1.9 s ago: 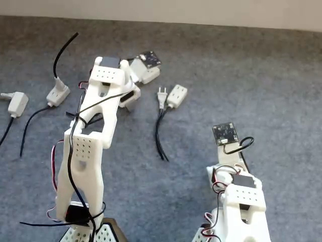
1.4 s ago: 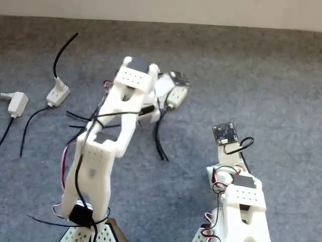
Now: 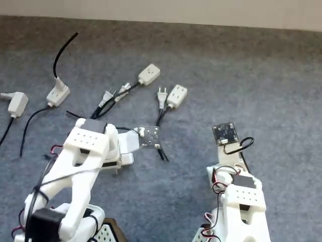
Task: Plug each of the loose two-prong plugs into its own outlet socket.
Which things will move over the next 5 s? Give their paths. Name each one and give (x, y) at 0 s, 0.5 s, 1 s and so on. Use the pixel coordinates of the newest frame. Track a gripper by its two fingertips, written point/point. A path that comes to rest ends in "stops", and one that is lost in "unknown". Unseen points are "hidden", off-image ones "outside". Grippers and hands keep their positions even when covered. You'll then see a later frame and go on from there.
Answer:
white outlet socket with black cord: (121, 159) (120, 157) (120, 173) stops
left gripper: (117, 173)/(114, 153) (110, 153)/(105, 138) (111, 156)/(104, 141) (109, 142)/(100, 129) (101, 108)/(90, 98) (93, 96)/(80, 89) (107, 102)/(94, 93) (112, 104)/(103, 97) (111, 103)/(104, 97) (95, 84)/(89, 79) (161, 151)/(157, 144)
right gripper: (217, 189)/(225, 188) (217, 189)/(225, 188) (217, 189)/(225, 188) (217, 189)/(225, 188) (217, 189)/(225, 188) (217, 189)/(225, 188) (217, 189)/(225, 188) (217, 189)/(225, 188) (217, 189)/(225, 188) (217, 189)/(225, 188) (232, 190)/(241, 190)

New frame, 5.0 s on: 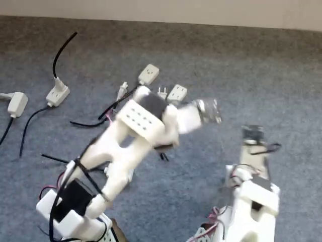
white two-prong plug with black cord: hidden hidden (182, 174) (182, 174) (182, 174) (182, 174) hidden hidden hidden (172, 148) (174, 140)
left gripper: (161, 151)/(157, 144) (173, 169)/(170, 160) (158, 155)/(153, 144) (97, 146)/(88, 139) (70, 165)/(60, 163) (69, 172)/(59, 170) (69, 172)/(59, 170) (69, 172)/(59, 170) (69, 172)/(59, 170) (65, 154)/(55, 152) (63, 124)/(39, 112)
right gripper: (232, 190)/(241, 190) (261, 195)/(269, 198) (248, 192)/(257, 195) (214, 179)/(225, 170) (187, 178)/(192, 163) (181, 178)/(184, 164) (180, 184)/(182, 168) (179, 187)/(180, 172) (178, 188)/(179, 180) (169, 158)/(176, 152) (168, 134)/(176, 132)

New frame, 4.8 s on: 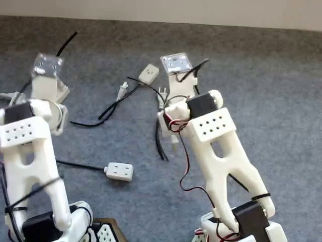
white two-prong plug with black cord: (174, 140) hidden (156, 113) hidden hidden hidden hidden (149, 151) (125, 164) (124, 163) hidden
left gripper: (56, 134)/(45, 131) (73, 110)/(31, 83) (112, 128)/(62, 112) (127, 142)/(83, 126) (129, 144)/(88, 127) (127, 143)/(86, 126) (111, 131)/(63, 122) (35, 83)/(3, 66) outside outside outside
right gripper: (170, 141)/(179, 139) (164, 124)/(173, 121) (155, 115)/(164, 114) (133, 134)/(141, 131) (133, 148)/(141, 144) (142, 159)/(149, 154) (154, 167)/(161, 162) (147, 156)/(154, 150) (121, 168)/(128, 163) (120, 166)/(128, 162) (118, 168)/(126, 164)

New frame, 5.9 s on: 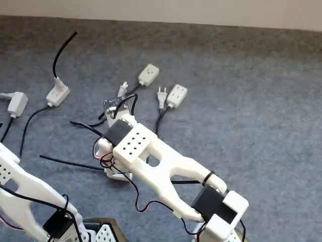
right gripper: (116, 171)/(124, 168) (117, 168)/(125, 165) (118, 167)/(126, 165) (119, 167)/(127, 164) (117, 167)/(125, 165) (114, 168)/(122, 166) (111, 170)/(119, 168) (109, 171)/(117, 169) (110, 172)/(118, 170) (110, 174)/(120, 172) (112, 157)/(125, 152)

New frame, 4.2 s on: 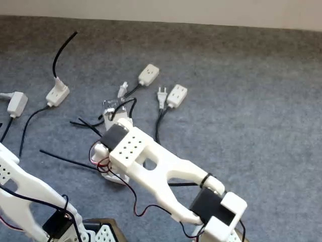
white outlet socket with black cord: (115, 175) (115, 178) (117, 178) (118, 179) (114, 173) (114, 173) (114, 173) (109, 161) (54, 120) hidden hidden
white two-prong plug with black cord: hidden hidden hidden (116, 163) (111, 157) (111, 157) hidden hidden hidden hidden hidden
left gripper: outside outside outside outside (52, 102)/(26, 94) (113, 169)/(93, 155) (114, 186)/(100, 169) (108, 170)/(99, 157) (51, 125)/(38, 115) (38, 102)/(25, 94) (43, 105)/(29, 97)
right gripper: (111, 173)/(119, 171) (111, 170)/(122, 167) (113, 149)/(127, 142) (116, 128)/(132, 118) (203, 135)/(218, 132) (204, 185)/(213, 183) (204, 188)/(212, 187) stops

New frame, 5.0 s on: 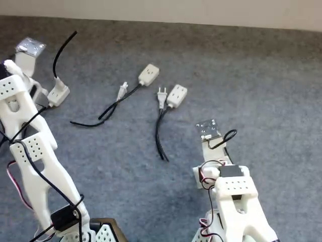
white outlet socket with black cord: (149, 75) (149, 75) (149, 75) (149, 75) (147, 81) (143, 94) (129, 126) (113, 163) (107, 163) (106, 162) (106, 166)
white two-prong plug with black cord: (122, 91) (122, 91) hidden hidden hidden hidden hidden (114, 102) stops
left gripper: (43, 105)/(29, 97) (51, 89)/(33, 83) (115, 95)/(101, 85) (141, 96)/(130, 84) (141, 97)/(132, 86) (135, 104)/(129, 96) (116, 134)/(112, 125) (94, 169)/(92, 159) (91, 161)/(83, 151) (102, 158)/(89, 149) (107, 132)/(94, 123)

